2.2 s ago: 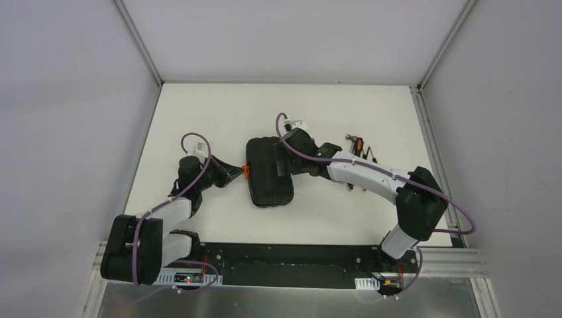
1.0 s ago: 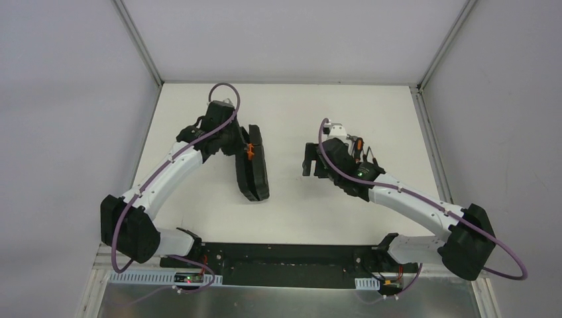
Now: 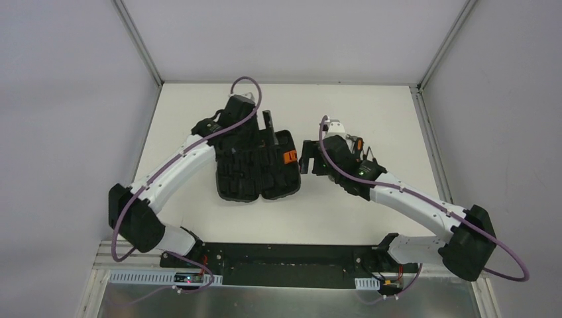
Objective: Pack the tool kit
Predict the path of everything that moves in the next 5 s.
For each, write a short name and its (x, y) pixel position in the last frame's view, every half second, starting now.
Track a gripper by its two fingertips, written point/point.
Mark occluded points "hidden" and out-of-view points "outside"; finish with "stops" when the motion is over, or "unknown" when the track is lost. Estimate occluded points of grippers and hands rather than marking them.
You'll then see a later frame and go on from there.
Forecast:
large orange and black screwdriver: (357, 155) (357, 155) (357, 155) hidden hidden hidden (357, 155) (358, 155) (358, 155) (347, 155) (326, 154)
robot's left gripper: (250, 146)/(276, 140) (206, 178)/(230, 168) (207, 191)/(224, 183) (211, 192)/(220, 187) (218, 190)/(229, 185) (219, 182)/(240, 172) (197, 147)/(225, 141) (187, 152)/(217, 148) (193, 153)/(222, 150) (196, 153)/(224, 151) (201, 153)/(229, 152)
robot's right gripper: (300, 161)/(322, 160) (281, 154)/(304, 148) (287, 159)/(307, 149) (303, 151)/(324, 141) (324, 157)/(349, 156) (330, 158)/(352, 161) (355, 147)/(369, 154) (355, 146)/(365, 151) (353, 151)/(357, 153) (348, 145)/(352, 147) (338, 140)/(342, 141)

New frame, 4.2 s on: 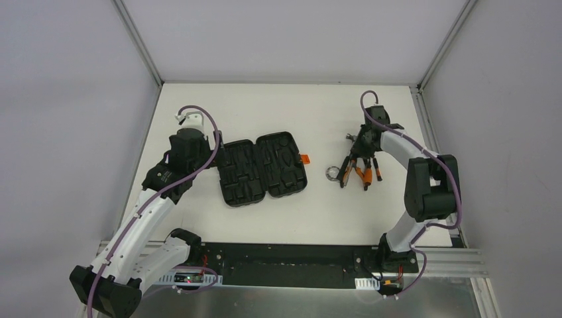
large orange and black screwdriver: (358, 156) (338, 155) (317, 154) (298, 154) (284, 162) (271, 170) (263, 175) hidden hidden (245, 162) (247, 163)
large orange-handled screwdriver: (368, 166) hidden hidden hidden hidden hidden (384, 167) stops
robot's left gripper: (194, 153)/(223, 151) (198, 153)/(226, 151) (206, 153)/(233, 152) (222, 156)/(246, 151) (238, 154)/(257, 145) (249, 156)/(263, 149) (249, 148)/(254, 147) (247, 139)/(253, 144) (249, 144)/(254, 150) (253, 149)/(258, 156) (257, 159)/(259, 167)
robot's right gripper: (352, 153)/(356, 155) (345, 142)/(350, 144) (324, 139)/(329, 140) (287, 144)/(291, 144) (261, 163)/(265, 162) (253, 167)/(256, 165) (253, 164)/(262, 159) (285, 166)/(305, 160) (296, 164)/(317, 160) (276, 143)/(295, 146) (249, 141)/(264, 155)

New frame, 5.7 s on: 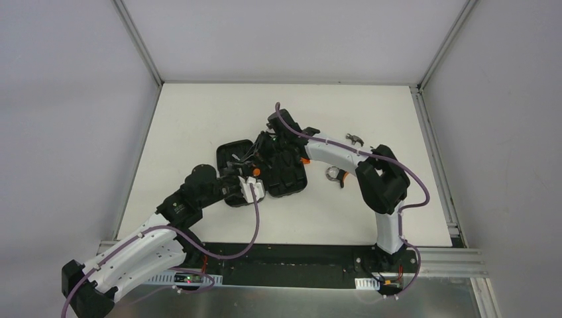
large orange and black screwdriver: (247, 165) (248, 169) (246, 176) (248, 179) (253, 177) stops
robot's left gripper: (253, 161)/(257, 175) (204, 152)/(228, 159) (186, 171)/(211, 162) (191, 173)/(216, 164) (194, 173)/(219, 164) (217, 156)/(237, 149) (228, 154)/(244, 148) (232, 159)/(247, 152) (236, 167)/(248, 161) (242, 153)/(245, 152) (245, 150)/(245, 149)
robot's right gripper: (240, 165)/(243, 167) (247, 163)/(251, 165) (243, 177)/(248, 177) (243, 177)/(249, 176) (251, 173)/(263, 171) (261, 176)/(268, 174) (258, 181)/(263, 180) (256, 181)/(260, 180) (254, 178)/(256, 178) stops

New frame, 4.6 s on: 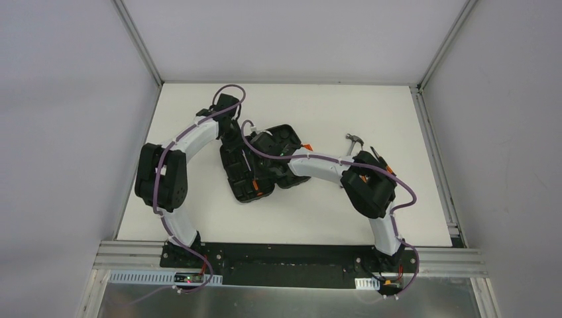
robot's left gripper: (243, 150)/(245, 149) (245, 150)/(246, 149) (243, 148)/(245, 148) (241, 147)/(242, 147) (242, 149)/(243, 149) (244, 151)/(244, 150) (244, 153)/(244, 153) (244, 152)/(251, 150) (210, 135)/(235, 125) (180, 158)/(209, 151) (175, 158)/(205, 151)
robot's right gripper: (254, 177)/(256, 176) (254, 176)/(256, 176) (254, 177)/(256, 176) (254, 177)/(256, 176) (254, 177)/(256, 177) (254, 178)/(256, 177) (256, 179)/(257, 179) (256, 177)/(258, 177) (290, 156)/(302, 155) (359, 150)/(371, 156) (380, 161)/(389, 167)

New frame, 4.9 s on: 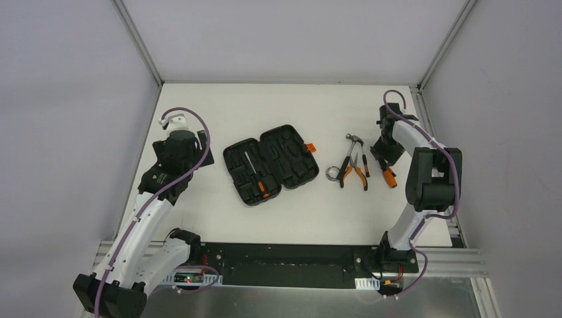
large orange-handled screwdriver: (384, 167) (375, 168) (371, 169) stops
small precision screwdriver: (385, 164) (383, 163) (383, 161) (382, 156) (381, 152) (384, 151) (388, 152) (388, 150) (386, 145) stops
robot's right gripper: (378, 159)/(388, 165) (365, 163)/(374, 168) (355, 166)/(363, 170) (347, 178)/(354, 180) (348, 182)/(355, 183) (381, 148)/(390, 154) (379, 146)/(394, 151) (378, 153)/(392, 156) (385, 144)/(398, 152) (393, 131)/(401, 141) (389, 141)/(394, 148)

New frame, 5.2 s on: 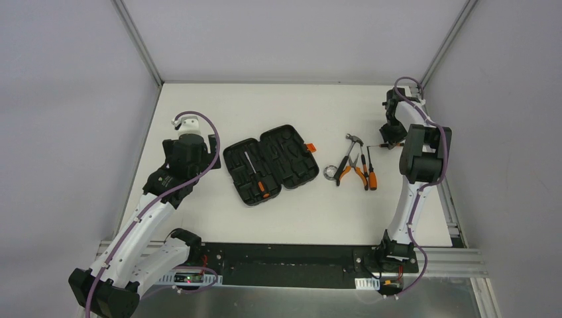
small precision screwdriver: (385, 145) (385, 145) (339, 123) (273, 148) (238, 165) (236, 167) (235, 167) (235, 167) (237, 168) stops
robot's left gripper: (183, 156)/(212, 153) (181, 156)/(211, 153) (181, 157)/(211, 154) (177, 157)/(207, 153) (175, 158)/(205, 153) (176, 158)/(205, 153) (176, 158)/(206, 153) (176, 158)/(206, 153) (180, 158)/(209, 153) (192, 159)/(218, 152) (194, 161)/(220, 153)
robot's right gripper: (387, 142)/(392, 148) (389, 143)/(390, 144) (342, 116)/(344, 117) (259, 149)/(261, 149) (238, 164)/(240, 164) (235, 166)/(237, 166) (233, 166)/(236, 165) (231, 166)/(236, 165) (236, 166)/(242, 164) (239, 171)/(244, 170) (236, 176)/(239, 175)

